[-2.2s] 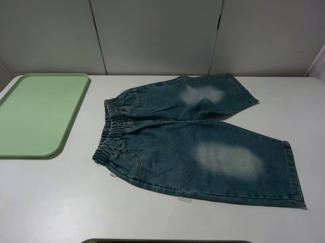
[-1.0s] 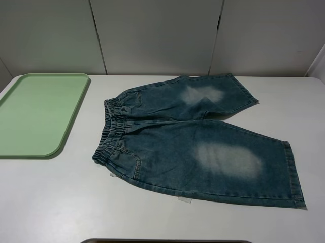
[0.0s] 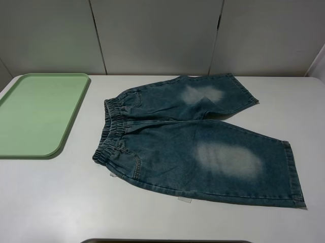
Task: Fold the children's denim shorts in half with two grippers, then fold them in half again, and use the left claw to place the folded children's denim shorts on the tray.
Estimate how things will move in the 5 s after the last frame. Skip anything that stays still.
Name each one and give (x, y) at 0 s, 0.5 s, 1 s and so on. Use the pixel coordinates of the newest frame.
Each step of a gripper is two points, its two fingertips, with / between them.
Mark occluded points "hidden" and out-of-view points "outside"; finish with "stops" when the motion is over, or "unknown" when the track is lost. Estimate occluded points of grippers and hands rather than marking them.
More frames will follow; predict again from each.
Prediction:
left gripper: outside (15, 176)/(1, 95) (34, 204)/(28, 148) (74, 184)/(75, 142) (88, 187)/(95, 148) (99, 185)/(105, 150) (109, 184)/(114, 153) (113, 184)/(118, 154) stops
right gripper: outside (278, 131)/(317, 99) (247, 172)/(261, 122) (250, 180)/(251, 132) (267, 210)/(264, 162) (266, 211)/(263, 165) (264, 212)/(262, 167) (264, 216)/(261, 172) (264, 224)/(260, 179) (265, 225)/(261, 181) (268, 222)/(264, 180)

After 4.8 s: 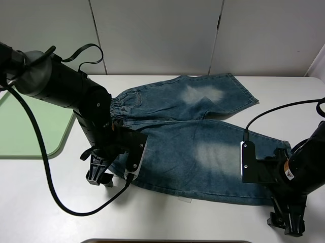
children's denim shorts: (197, 143) (197, 143) (197, 144) (197, 147) (196, 149) (196, 149) (196, 147) (196, 142) (193, 133) (192, 125) (188, 123)
left gripper: (112, 186)/(119, 155) (112, 186)/(119, 156) (114, 182)/(119, 160) (116, 177)/(118, 168) (116, 175)/(117, 172) (117, 175)/(118, 172) (118, 173)/(119, 169) (119, 167)/(119, 163) (110, 166)/(111, 162) (101, 158)/(102, 154) (104, 153)/(105, 150)
right gripper: (268, 222)/(265, 179) (268, 223)/(264, 181) (268, 223)/(264, 183) (266, 210)/(264, 193) (264, 201)/(264, 196) (264, 199)/(264, 194) (269, 193)/(269, 188) (282, 184)/(282, 180) (288, 155)/(288, 150) (287, 114)/(287, 109) (275, 101)/(276, 97)

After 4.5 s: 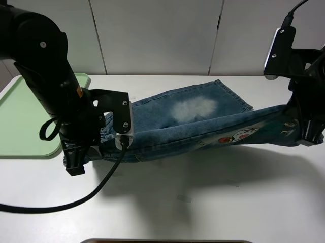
children's denim shorts: (192, 125) (187, 123) (183, 122) (178, 118) (171, 111) (168, 112) (165, 112) (164, 117) stops
left gripper: (101, 157)/(102, 154) (104, 153)/(105, 149) (108, 148)/(109, 145) (111, 143)/(112, 140) (110, 127)/(112, 124) (109, 125)/(111, 122) (108, 123)/(110, 120) (105, 126)/(110, 116) (96, 124)/(104, 112) (86, 121)/(96, 108) (50, 110)/(58, 98)
right gripper: (287, 112)/(287, 107) (275, 101)/(275, 97) (263, 90)/(264, 86) (244, 76)/(245, 73) (236, 73)/(238, 70) (231, 75)/(234, 72) (227, 77)/(230, 74) (222, 85)/(227, 81) (225, 92)/(233, 87) (229, 98)/(241, 94) (235, 100)/(259, 91)

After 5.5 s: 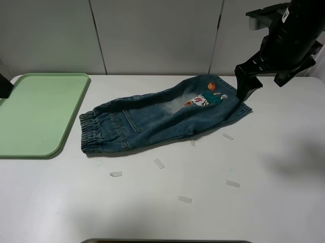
right gripper: (241, 101)/(279, 86) (242, 103)/(281, 89) (242, 104)/(282, 90) (239, 100)/(279, 88) (234, 92)/(272, 79) (231, 90)/(263, 78) (222, 88)/(250, 80) (223, 94)/(249, 87) (224, 100)/(248, 94) (225, 104)/(245, 98) (226, 102)/(239, 99)

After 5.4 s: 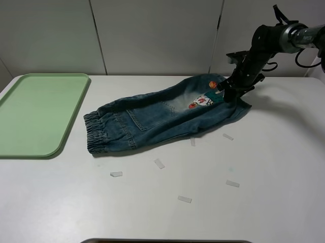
children's denim shorts: (168, 115) (169, 115) (184, 113) (198, 111) (222, 105) (251, 97) (249, 98) (234, 102) (224, 108) (216, 114) (215, 114)
right gripper: (227, 101)/(233, 100) (228, 101)/(232, 100) (243, 95)/(247, 94) (258, 89)/(261, 88) (279, 76)/(283, 75) (302, 55)/(306, 54) (293, 55)/(297, 54) (258, 62)/(262, 61) (231, 79)/(234, 78) (210, 95)/(213, 94) (203, 98)/(210, 96)

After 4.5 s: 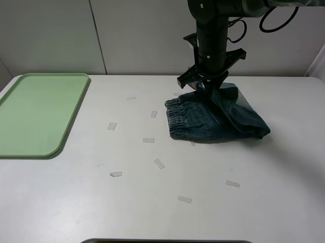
right gripper: (209, 96)/(213, 95) (203, 98)/(210, 96) (181, 104)/(217, 96) (183, 84)/(223, 76) (210, 83)/(257, 73) (264, 126)/(307, 112) (306, 150)/(324, 139) outside outside outside outside

